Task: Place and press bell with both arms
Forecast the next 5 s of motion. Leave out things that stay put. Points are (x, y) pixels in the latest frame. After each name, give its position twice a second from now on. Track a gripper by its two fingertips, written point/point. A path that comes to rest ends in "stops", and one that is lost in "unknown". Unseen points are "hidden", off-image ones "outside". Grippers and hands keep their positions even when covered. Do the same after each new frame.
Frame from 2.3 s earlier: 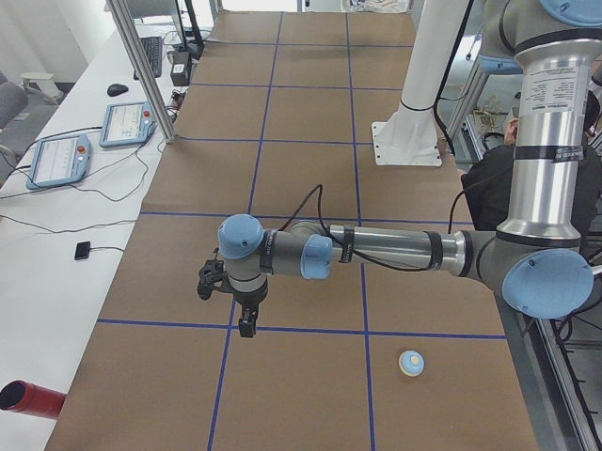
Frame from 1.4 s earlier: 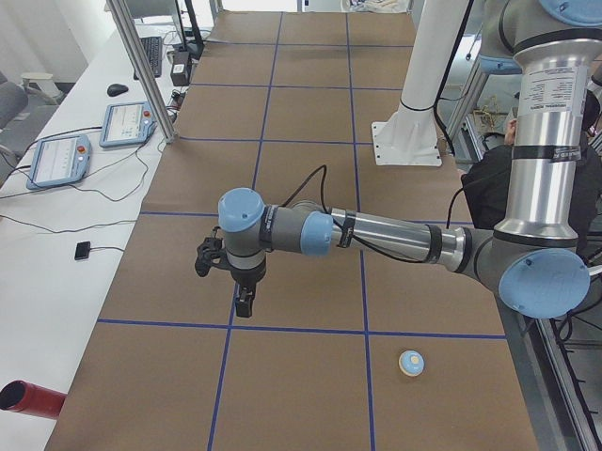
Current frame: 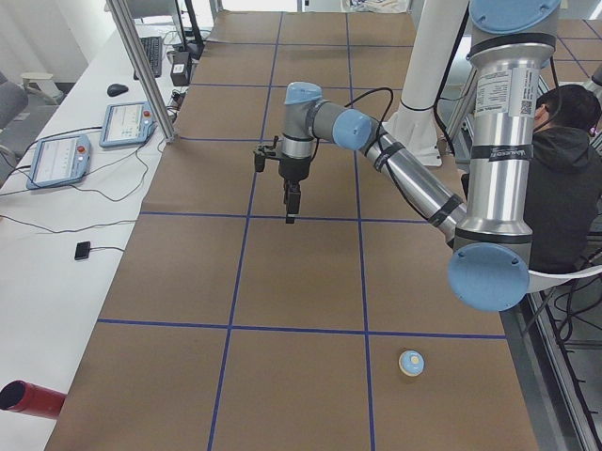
robot's left gripper: (290, 223)/(288, 206) (322, 228)/(307, 217) (357, 256)/(331, 251) (393, 279)/(362, 277) (407, 295)/(375, 293) (413, 319)/(382, 316) (418, 340)/(386, 336) (423, 347)/(392, 343) (426, 353)/(395, 349) (429, 362)/(397, 358) (430, 369)/(398, 364)

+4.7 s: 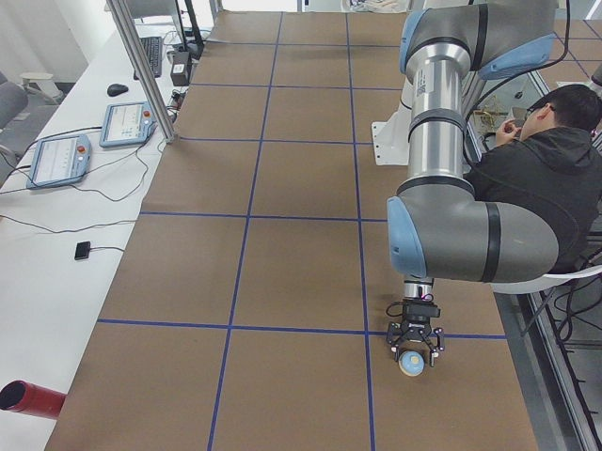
small blue bell: (411, 363) (414, 364) (417, 366) (420, 369) (423, 374) (420, 360) (415, 343) (349, 304) (291, 266) (278, 226) (266, 187)
robot's left gripper: (429, 367)/(397, 362) (431, 369)/(398, 364) (432, 369)/(402, 364) (429, 376)/(406, 372) (436, 383)/(408, 378) (444, 361)/(416, 358) (428, 349)/(402, 344) (353, 314)/(334, 306) (289, 270)/(278, 259) (256, 217)/(251, 206) (248, 177)/(250, 165)

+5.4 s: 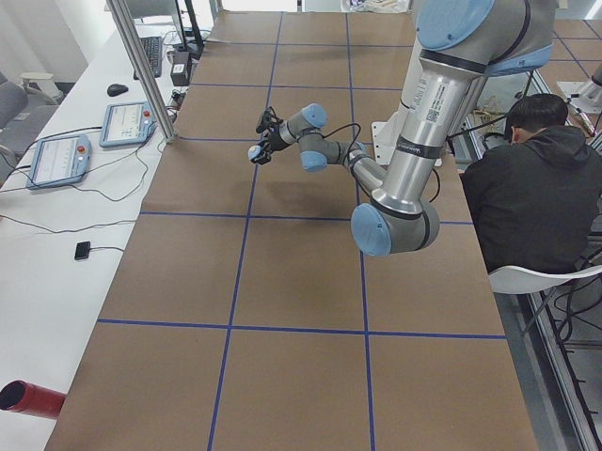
small blue bell: (256, 154) (259, 147) (263, 140) (265, 135) stops
robot's left gripper: (252, 162)/(257, 149) (261, 148)/(266, 136) (261, 144)/(266, 133) (261, 142)/(266, 131) (261, 143)/(266, 133) (263, 141)/(268, 130) (263, 139)/(270, 124) (250, 131)/(258, 117) (231, 141)/(240, 127) (213, 174)/(222, 158) (205, 211)/(215, 193)
robot's right gripper: (299, 10)/(298, 4) (292, 10)/(291, 3) (292, 11)/(291, 4) (292, 12)/(290, 5) (291, 12)/(289, 6) (289, 13)/(287, 7) (284, 16)/(283, 11) (275, 34)/(275, 31) (269, 52)/(269, 52) (263, 74)/(263, 74) (260, 96)/(260, 96)

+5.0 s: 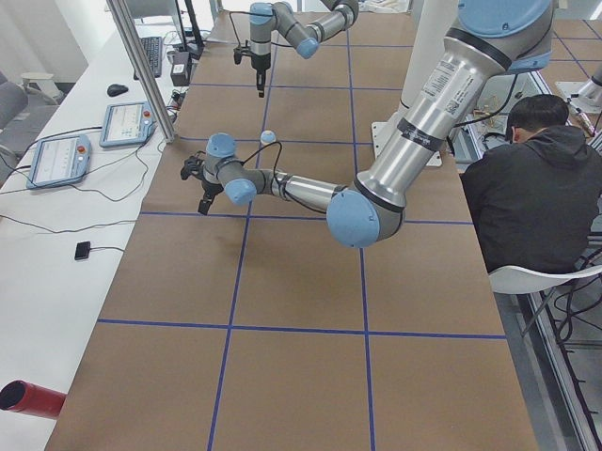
robot's left gripper: (205, 212)/(215, 194) (190, 243)/(202, 221) (190, 252)/(205, 229) (194, 262)/(210, 239) (195, 263)/(210, 240) (196, 264)/(211, 241) (196, 265)/(211, 242) (191, 273)/(208, 249) (194, 301)/(213, 275) (220, 313)/(237, 285) (240, 301)/(254, 272)
robot's right gripper: (260, 96)/(260, 96) (262, 116)/(262, 116) (263, 125)/(263, 125) (262, 130)/(262, 130) (263, 131)/(263, 131) (264, 132)/(264, 132) (262, 130)/(262, 130) (258, 120)/(258, 120) (254, 98)/(256, 90) (254, 68)/(254, 60) (262, 44)/(260, 36)

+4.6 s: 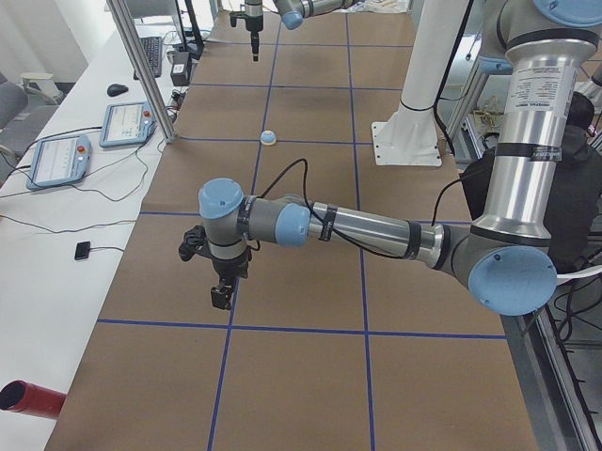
robot's left gripper: (226, 308)/(242, 280) (243, 302)/(255, 273) (250, 309)/(261, 278) (252, 311)/(262, 280) (252, 313)/(262, 281) (259, 319)/(268, 286) (272, 329)/(281, 294) (275, 331)/(284, 297) stops
robot's right gripper: (255, 63)/(255, 55) (265, 39)/(263, 32) (283, 23)/(281, 17) (298, 12)/(297, 7) (310, 13)/(309, 7) stops

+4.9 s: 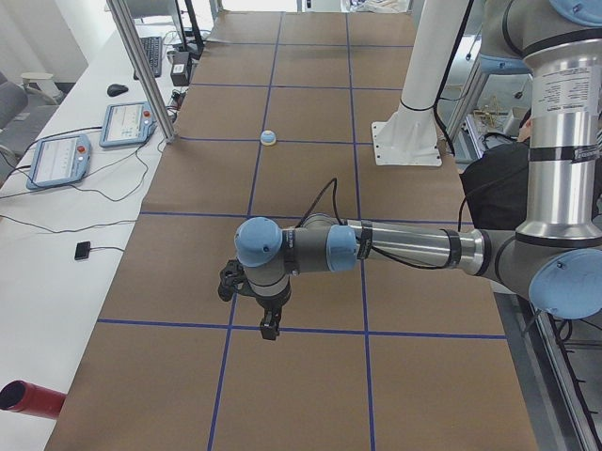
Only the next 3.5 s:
robot's left gripper: (275, 333)/(284, 298) (275, 333)/(283, 299) (267, 337)/(276, 302) (257, 339)/(267, 304) stops

